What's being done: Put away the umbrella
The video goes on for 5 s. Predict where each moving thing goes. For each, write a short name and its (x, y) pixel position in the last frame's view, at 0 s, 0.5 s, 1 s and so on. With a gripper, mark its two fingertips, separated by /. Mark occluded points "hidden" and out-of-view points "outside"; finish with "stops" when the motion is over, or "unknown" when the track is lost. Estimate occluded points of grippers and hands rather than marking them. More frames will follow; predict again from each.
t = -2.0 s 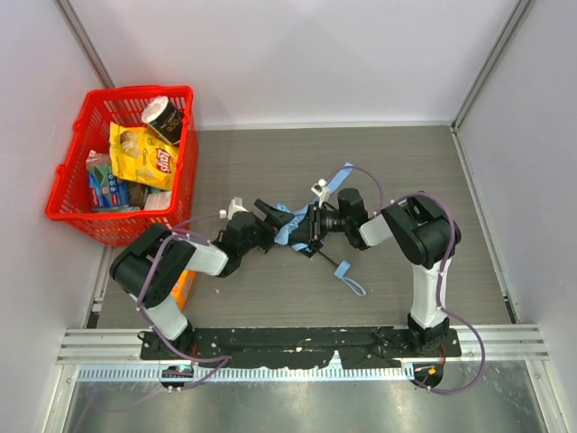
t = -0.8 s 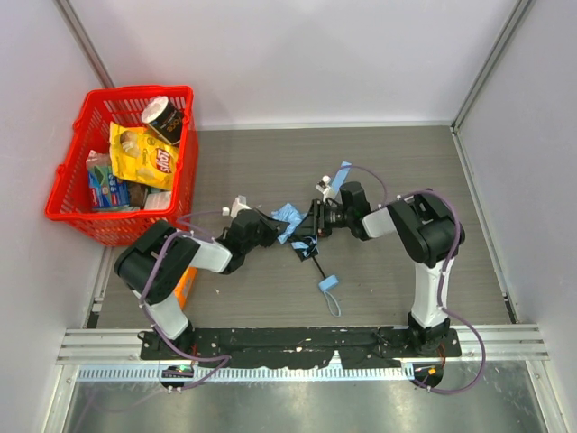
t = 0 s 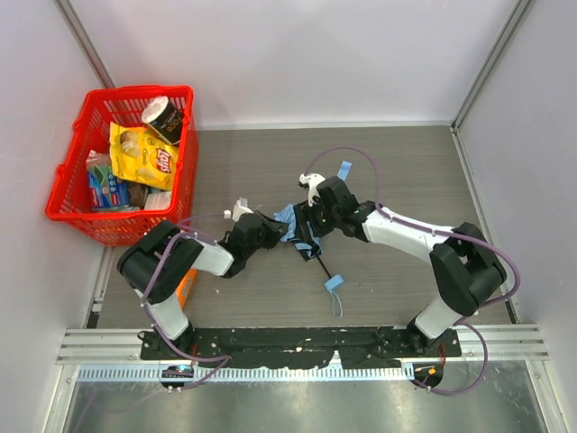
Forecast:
robot's right gripper: (296, 234)/(312, 226) (288, 222)/(309, 214) (287, 229)/(305, 215) (296, 247)/(311, 229) (294, 242)/(307, 224) (299, 230)/(304, 225) (298, 234)/(302, 231) (297, 234)/(301, 234) (300, 237)/(312, 233) (297, 234)/(311, 221) (294, 239)/(303, 218)

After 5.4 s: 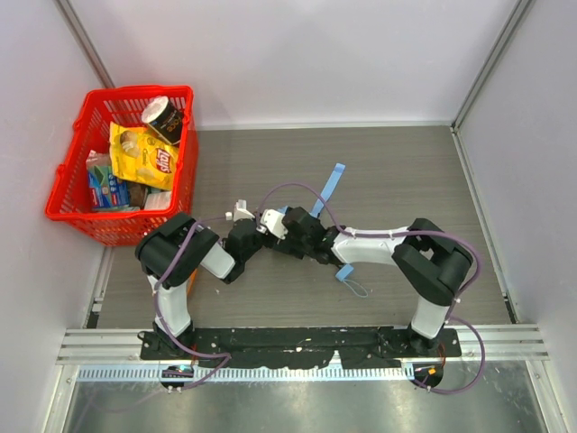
robot's left gripper: (293, 227)/(293, 226) (291, 224)/(291, 224) (287, 223)/(287, 222) (288, 225)/(288, 225) (289, 225)/(289, 224) (289, 226)/(289, 226) (288, 227)/(289, 226) (287, 229)/(287, 229) (285, 234)/(289, 231) (278, 244)/(289, 230) (267, 236)/(282, 215)
robot's right gripper: (293, 244)/(302, 222) (294, 241)/(302, 223) (289, 240)/(300, 225) (292, 236)/(303, 227) (296, 232)/(305, 226) (298, 234)/(313, 228) (293, 221)/(311, 218) (291, 220)/(306, 217) (298, 221)/(301, 220) stops

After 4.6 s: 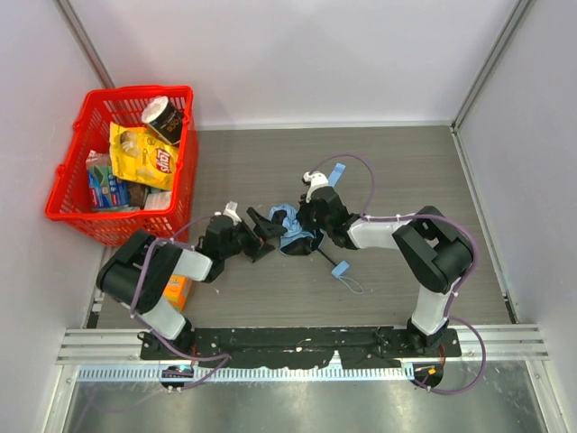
robot's left gripper: (273, 245)/(285, 228) (268, 236)/(283, 214) (274, 225)/(290, 204) (274, 224)/(288, 208) (281, 216)/(282, 215) (281, 219)/(282, 218) (281, 221)/(282, 220) (281, 221)/(281, 220) (278, 222)/(279, 220) (271, 225)/(273, 222) (275, 227)/(277, 224)
robot's right gripper: (298, 218)/(298, 218) (298, 218)/(298, 218) (297, 218)/(297, 218) (297, 218)/(297, 218) (295, 217)/(297, 216) (291, 221)/(312, 213) (285, 233)/(302, 223) (287, 244)/(305, 228) (290, 237)/(301, 229) (285, 238)/(295, 230) (287, 239)/(294, 237)

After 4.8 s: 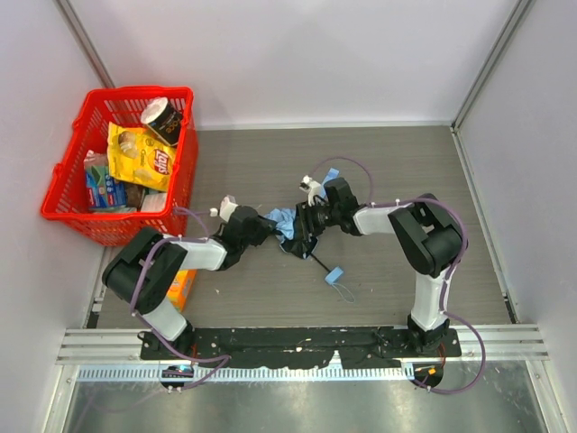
robot's left gripper: (273, 227)/(275, 224) (270, 234)/(285, 219) (262, 234)/(279, 211) (260, 235)/(281, 213) (274, 243)/(294, 222) (279, 235)/(282, 231) (286, 228)/(287, 227) stops
robot's right gripper: (286, 238)/(293, 235) (285, 241)/(292, 238) (282, 243)/(291, 238) (283, 242)/(291, 236) (283, 242)/(291, 236) (283, 242)/(291, 236) (290, 236)/(298, 231) (303, 240)/(316, 236) (289, 213)/(304, 212) (290, 224)/(300, 222) (290, 231)/(304, 227)

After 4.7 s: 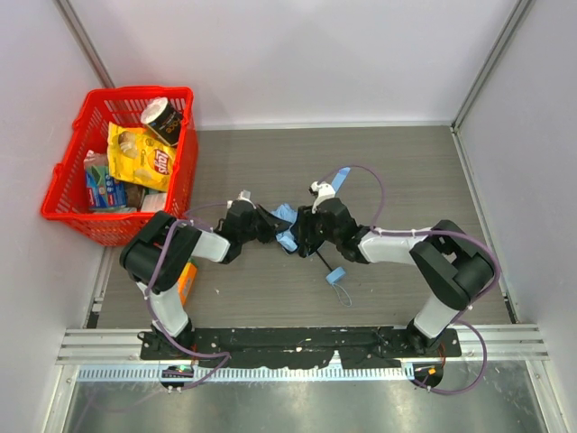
robot's left gripper: (289, 227)/(290, 226) (285, 225)/(286, 224) (277, 229)/(284, 221) (265, 233)/(283, 217) (272, 219)/(288, 203) (271, 224)/(289, 205) (280, 224)/(293, 206) (288, 217)/(291, 212) (291, 218)/(291, 217) (293, 225)/(293, 224) (292, 226)/(293, 225)
robot's right gripper: (291, 231)/(305, 227) (288, 229)/(300, 225) (288, 230)/(300, 226) (288, 229)/(299, 224) (291, 226)/(300, 223) (293, 225)/(301, 223) (295, 225)/(302, 223) (299, 222)/(307, 221) (302, 225)/(312, 223) (308, 217)/(325, 210) (291, 237)/(308, 224)

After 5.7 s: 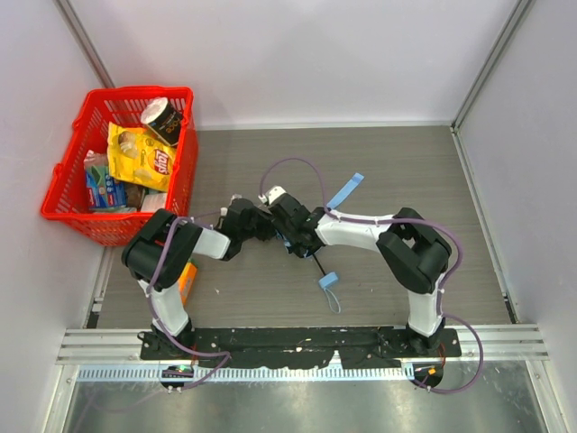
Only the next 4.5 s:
blue and black folding umbrella: (302, 232) (302, 230) (302, 227) (304, 227) (306, 228) (307, 232) (303, 240) (301, 245) stops
robot's left gripper: (286, 223)/(286, 223) (276, 225)/(280, 217) (266, 230)/(282, 210) (283, 228)/(299, 207) (286, 227)/(297, 212) (290, 222)/(293, 219) (286, 233)/(289, 229) (285, 237)/(288, 232) (283, 239)/(286, 234) (279, 237)/(283, 231)
robot's right gripper: (295, 234)/(303, 226) (289, 234)/(298, 228) (291, 231)/(297, 228) (292, 232)/(298, 229) (294, 230)/(299, 228) (296, 230)/(303, 227) (286, 227)/(300, 213) (282, 246)/(293, 230) (284, 247)/(296, 231) (286, 240)/(291, 234)

